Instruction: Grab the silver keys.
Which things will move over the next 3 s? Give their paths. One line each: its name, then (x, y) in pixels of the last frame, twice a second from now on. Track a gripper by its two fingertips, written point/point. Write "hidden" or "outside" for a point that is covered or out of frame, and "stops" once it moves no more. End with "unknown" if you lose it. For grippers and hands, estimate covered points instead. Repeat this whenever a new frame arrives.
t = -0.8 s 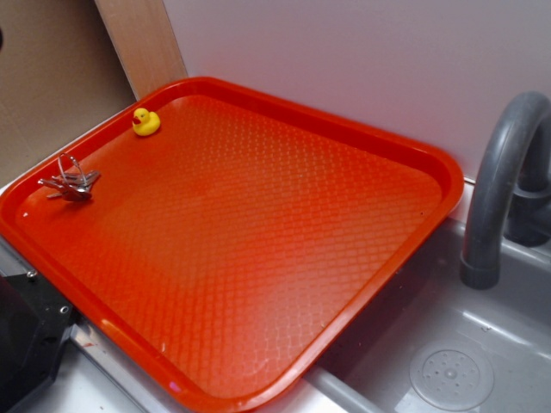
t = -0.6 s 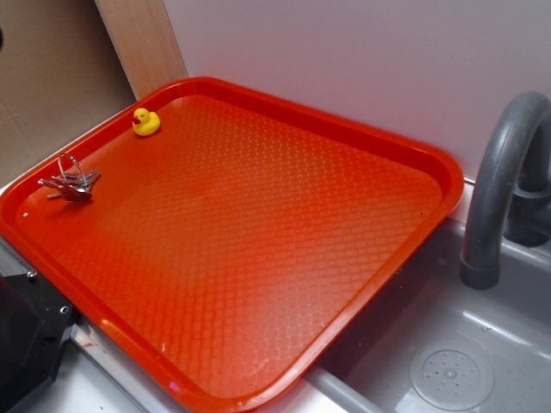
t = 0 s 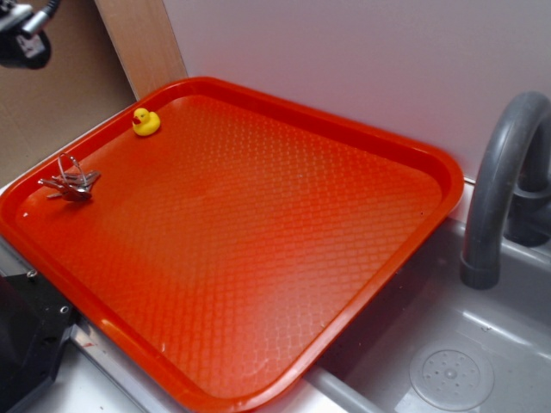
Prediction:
silver keys on a wire ring: (71, 182) (71, 182) (71, 182) (71, 182) (71, 182) (116, 173) (82, 100)
robot's right gripper: outside/(26, 61) (14, 98)/(74, 90) (37, 140)/(96, 135) (56, 170)/(111, 169) (74, 184)/(100, 183) (94, 151)/(109, 154) (88, 52)/(96, 59)

